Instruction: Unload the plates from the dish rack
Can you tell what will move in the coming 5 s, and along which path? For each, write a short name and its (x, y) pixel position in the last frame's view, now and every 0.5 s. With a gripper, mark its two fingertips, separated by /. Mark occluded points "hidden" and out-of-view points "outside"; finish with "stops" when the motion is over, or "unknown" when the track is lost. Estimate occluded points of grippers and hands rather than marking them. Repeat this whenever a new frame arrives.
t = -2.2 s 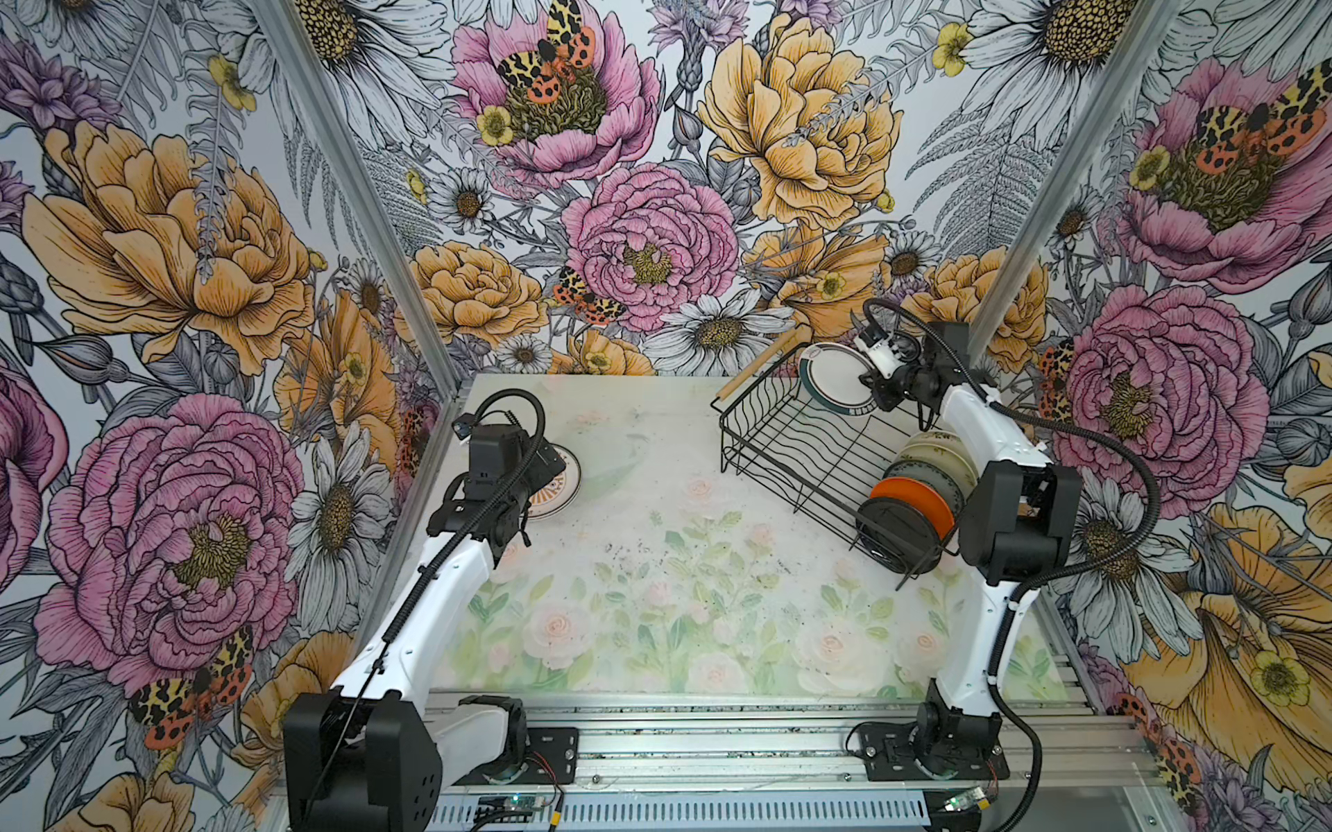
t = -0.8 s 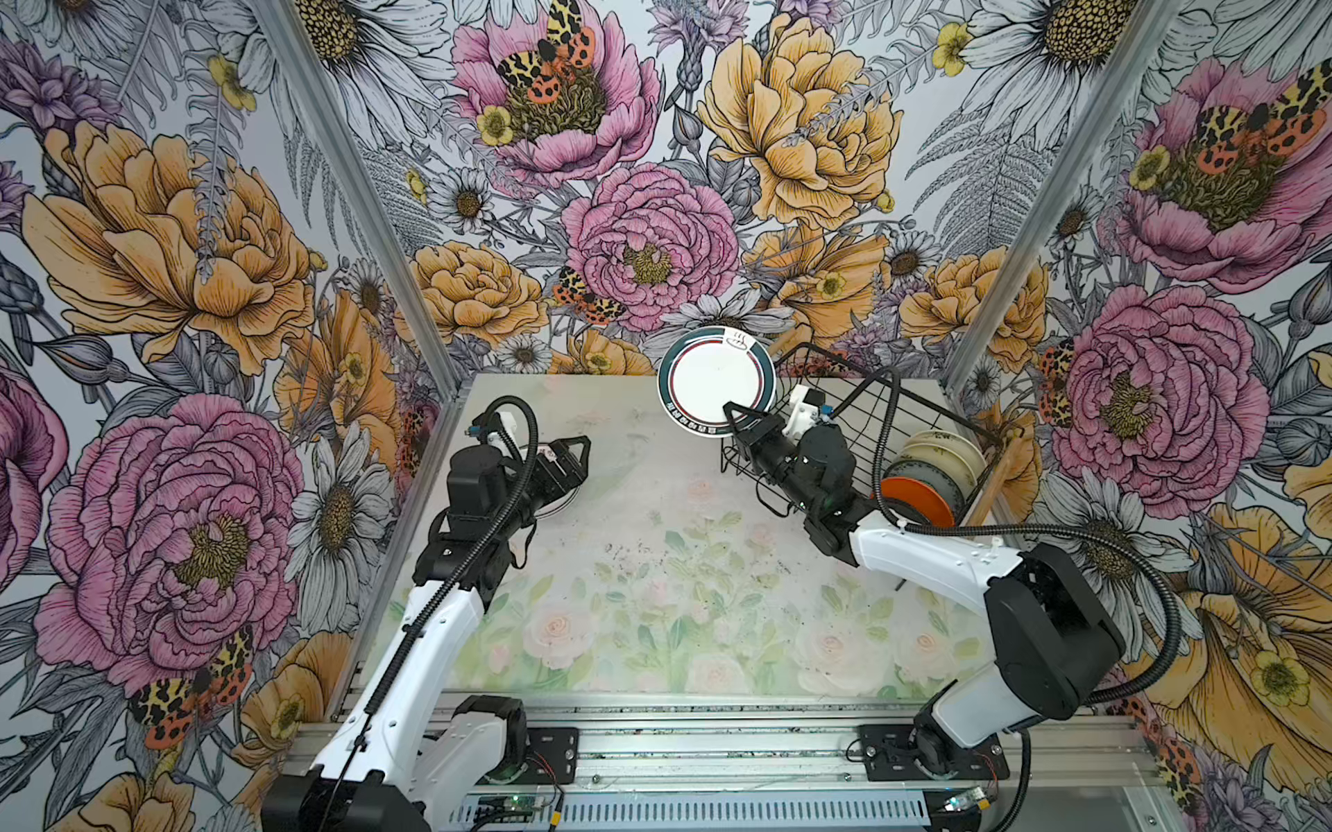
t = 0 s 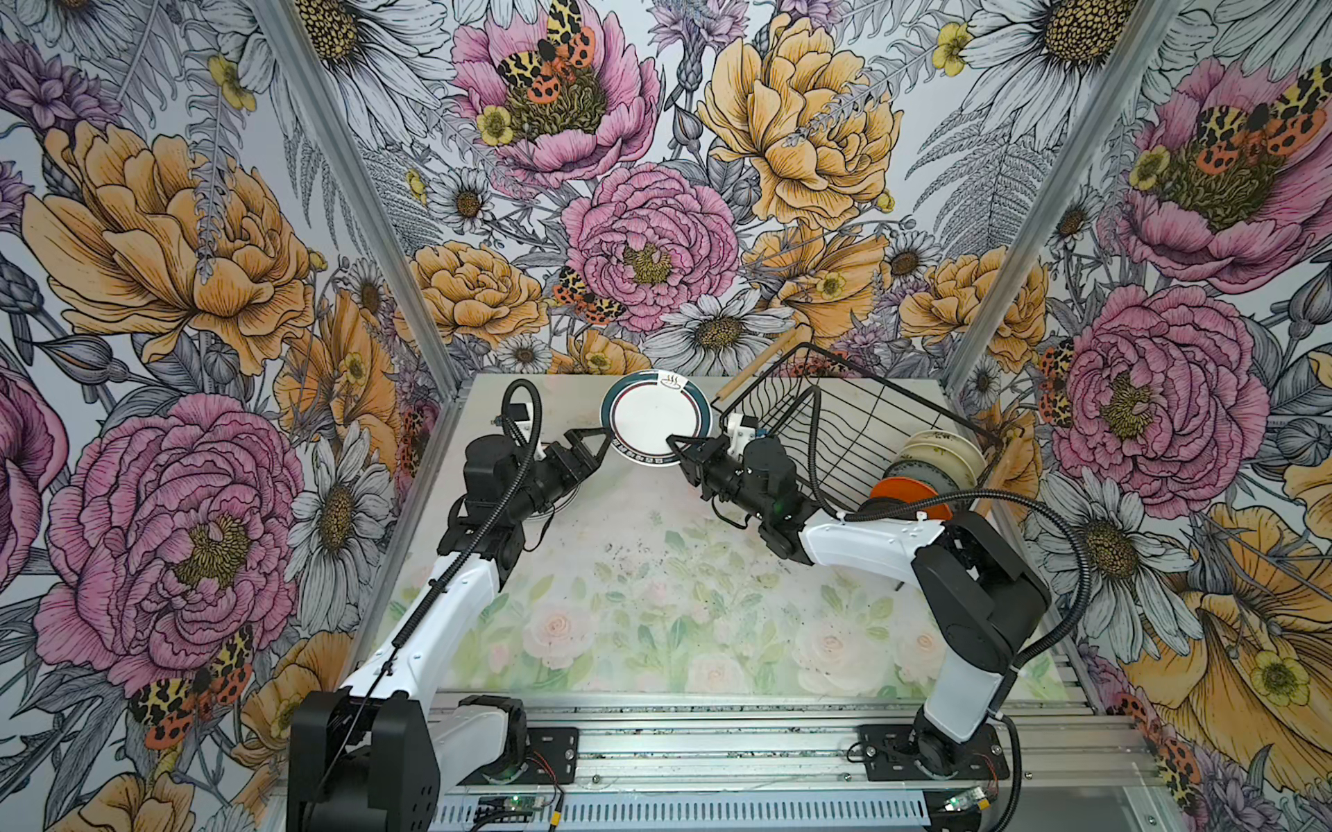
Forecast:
white plate with green and red rim: (656, 416) (638, 417) (631, 419) (593, 426) (523, 450) (515, 484) (519, 483) (525, 482) stops
robot's left gripper: (590, 453)/(612, 433) (606, 449)/(615, 438) (610, 445)/(612, 442) (575, 447)/(576, 446) (498, 486)/(499, 484) (502, 508)/(503, 506) (508, 500)/(509, 498) (512, 501)/(515, 494) (515, 510)/(520, 499) (513, 512)/(521, 495) (505, 524)/(520, 497)
robot's right gripper: (669, 438)/(670, 441) (651, 437)/(652, 440) (647, 436)/(648, 440) (627, 413)/(659, 425) (745, 375)/(809, 363) (790, 407)/(849, 394) (779, 418)/(836, 403) (772, 422)/(828, 406) (766, 425)/(821, 408) stops

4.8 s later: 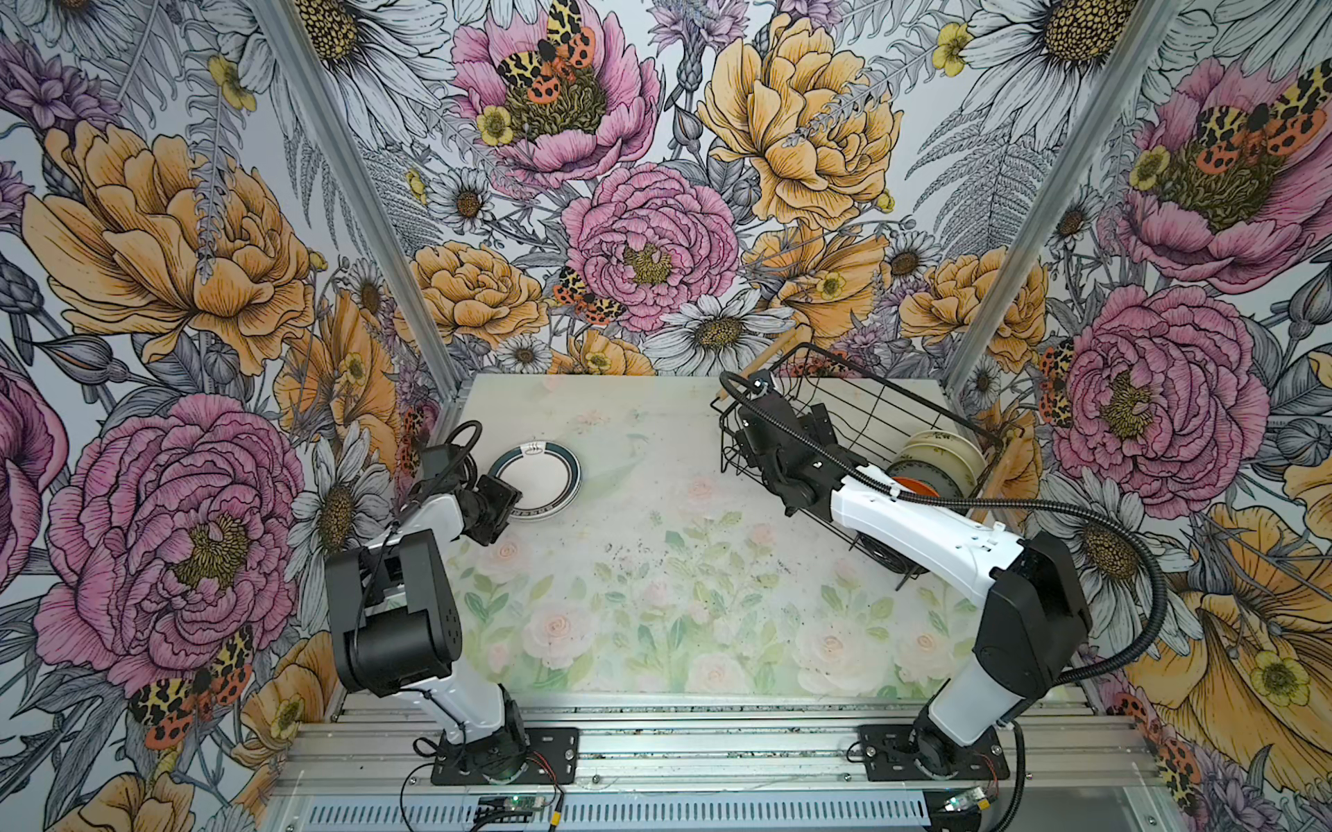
black plate: (897, 535) (897, 535) (897, 535) (897, 535) (897, 535) (897, 535) (897, 535) (897, 535) (895, 537) (880, 530) (891, 419)
robot's left gripper: (507, 520)/(521, 495) (484, 512)/(511, 474) (492, 496)/(532, 460) (557, 452)/(606, 435) (561, 448)/(609, 434) (568, 452)/(616, 440) (569, 452)/(616, 439) (564, 450)/(611, 437) stops
robot's right gripper: (759, 429)/(813, 411) (757, 430)/(810, 411) (847, 432)/(896, 410) (870, 467)/(918, 445) (877, 501)/(918, 488) (880, 510)/(921, 498) (884, 517)/(918, 507) (892, 527)/(913, 519) (894, 528)/(909, 520) (893, 518)/(897, 515) (917, 428)/(922, 425)

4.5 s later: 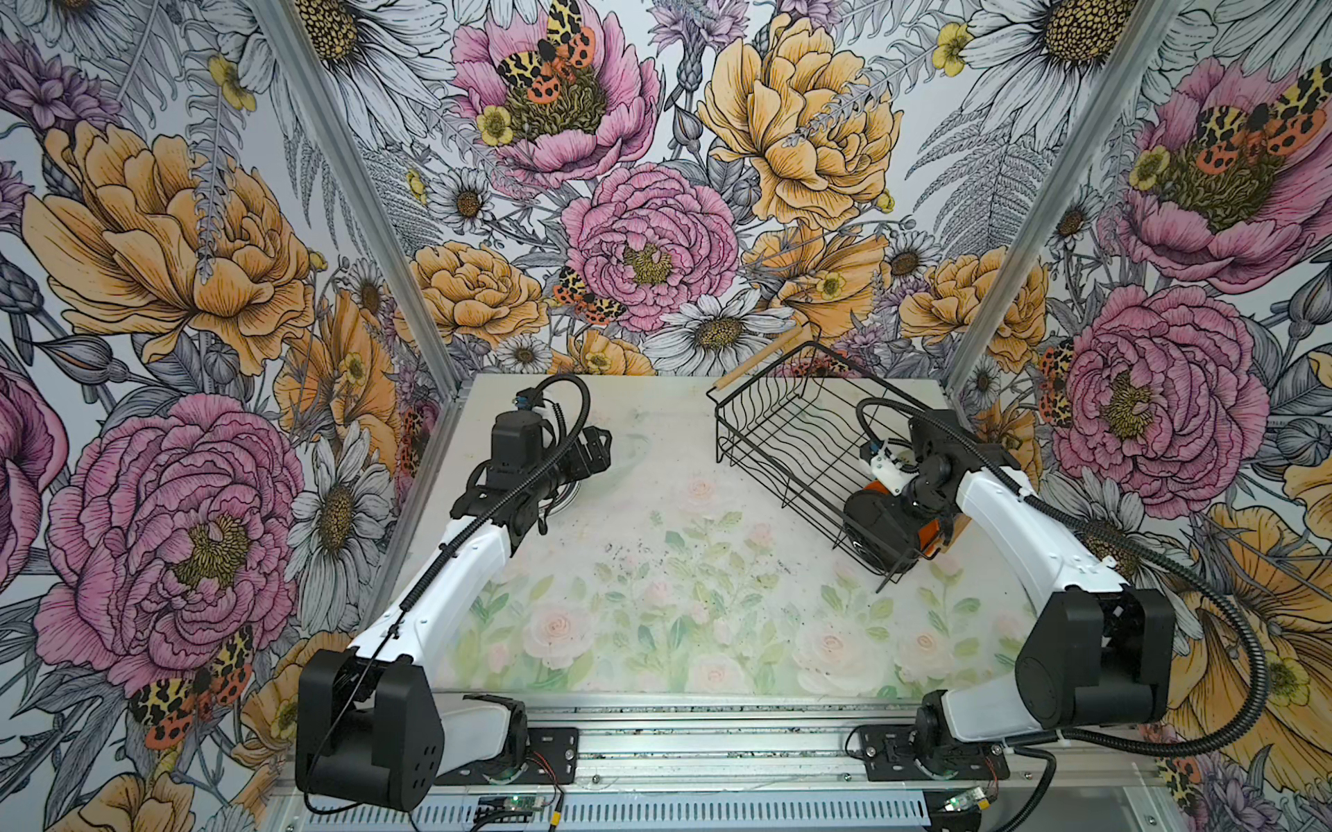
black plate: (880, 530) (891, 419) (813, 362) (731, 375) (669, 417) (656, 430) (645, 436) (603, 453) (612, 504) (612, 528) (612, 535)
robot's left gripper: (563, 450)/(609, 435) (558, 447)/(604, 431) (548, 440)/(593, 419) (591, 444)/(628, 424) (608, 447)/(640, 429) (625, 437)/(635, 430) (631, 446)/(633, 444) (567, 467)/(569, 464) (575, 521)/(577, 518) (589, 542)/(591, 539) (591, 544)/(593, 541)
robot's right gripper: (893, 518)/(897, 515) (917, 428)/(922, 425) (828, 360)/(832, 359) (742, 383)/(742, 385) (690, 423)/(691, 426) (675, 435)/(676, 437) (671, 434)/(678, 445) (673, 424)/(707, 427) (814, 388)/(877, 391) (850, 403)/(914, 408) (842, 417)/(904, 417)

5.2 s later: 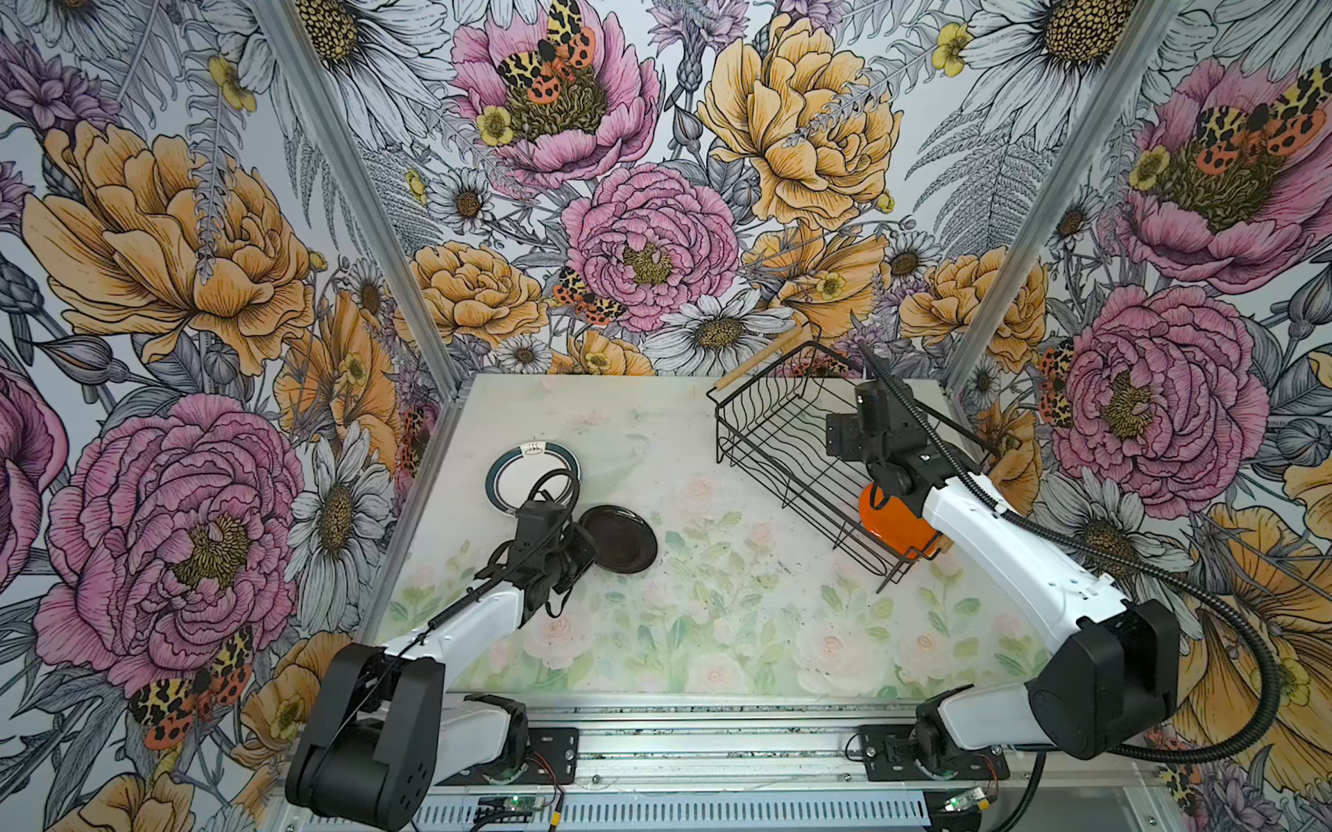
orange plate: (899, 518) (899, 518) (899, 518) (899, 518) (899, 518) (899, 518) (899, 518) (899, 518) (897, 518) (885, 514) (861, 462)
robot's left gripper: (594, 547)/(597, 544) (594, 550)/(602, 542) (584, 563)/(605, 539) (559, 566)/(591, 528) (529, 531)/(565, 494) (543, 507)/(583, 478) (542, 499)/(583, 472) (520, 497)/(560, 467) (509, 492)/(549, 461) stops
robot's right gripper: (839, 423)/(900, 421) (836, 434)/(896, 428) (835, 441)/(894, 433) (840, 452)/(899, 440) (869, 478)/(927, 466) (872, 497)/(923, 485) (888, 499)/(925, 491) (899, 503)/(931, 498) (896, 513)/(918, 509) (897, 510)/(906, 508) (905, 495)/(910, 494)

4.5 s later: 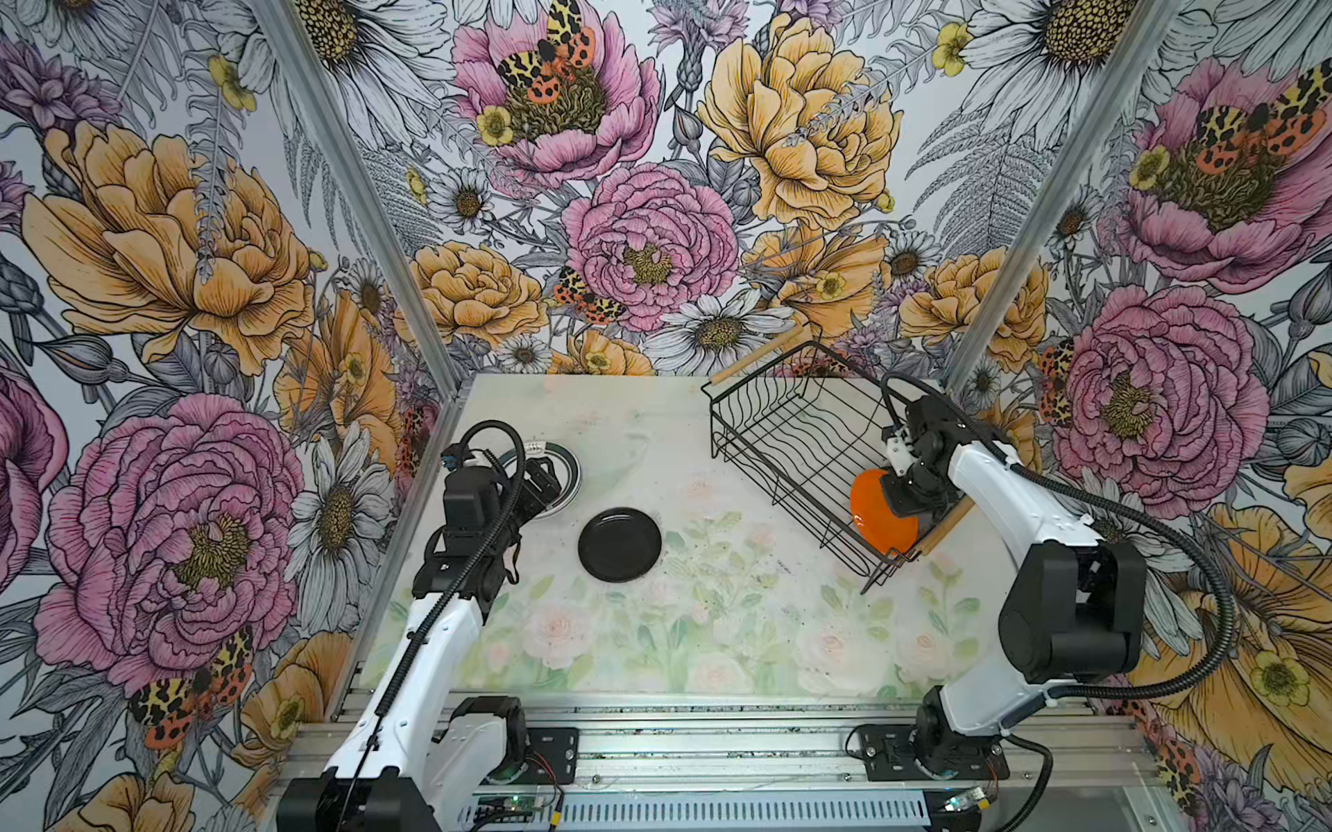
orange plate: (885, 514) (861, 462) (837, 410) (814, 358) (756, 374) (717, 400) (682, 407) (653, 420) (643, 421) (635, 428) (602, 448)
robot's left gripper: (508, 493)/(548, 462) (510, 494)/(549, 462) (522, 491)/(556, 456) (545, 486)/(580, 455) (557, 483)/(591, 455) (567, 489)/(598, 462) (596, 472)/(618, 452) (608, 443)/(625, 429) (620, 438)/(624, 435) (616, 440)/(617, 438) (576, 468)/(577, 465)
robot's right gripper: (897, 510)/(906, 508) (905, 495)/(910, 494) (929, 370)/(936, 370) (815, 373)/(818, 375) (746, 399)/(748, 402) (723, 415)/(724, 418) (685, 423)/(686, 426) (658, 435)/(659, 437) (649, 437)/(651, 439) (641, 424)/(649, 441) (659, 428)/(699, 426)

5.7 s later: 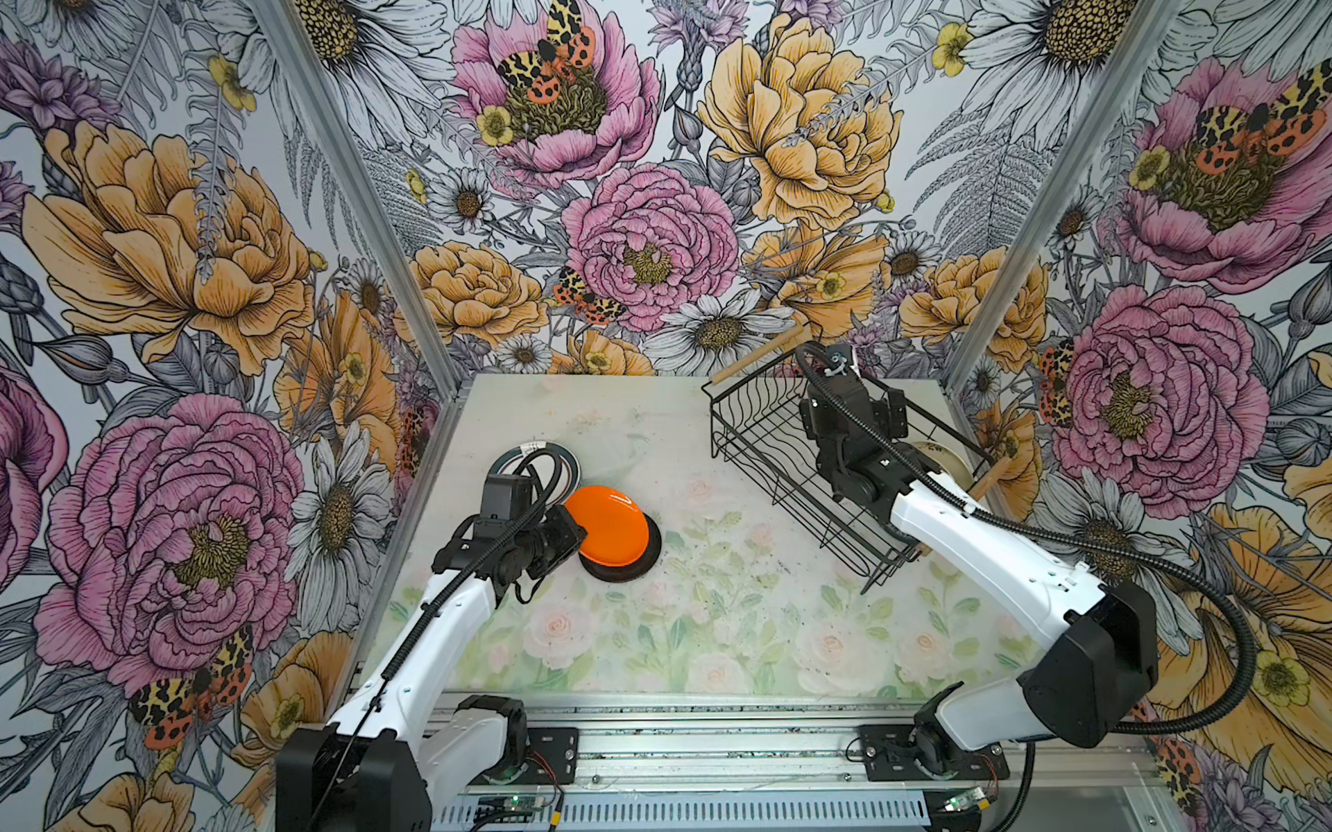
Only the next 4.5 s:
robot's left gripper: (581, 535)/(584, 533) (582, 552)/(585, 550) (586, 551)/(589, 549) (587, 558)/(596, 550) (582, 559)/(598, 544) (579, 558)/(601, 540) (565, 560)/(600, 535) (528, 522)/(574, 493) (532, 487)/(580, 465) (535, 477)/(582, 459)
robot's right gripper: (829, 399)/(891, 393) (842, 412)/(905, 404) (835, 420)/(896, 411) (827, 429)/(887, 417) (820, 434)/(878, 421) (818, 435)/(876, 421) (824, 433)/(881, 421) (859, 443)/(915, 440) (875, 464)/(929, 459) (880, 480)/(929, 474)

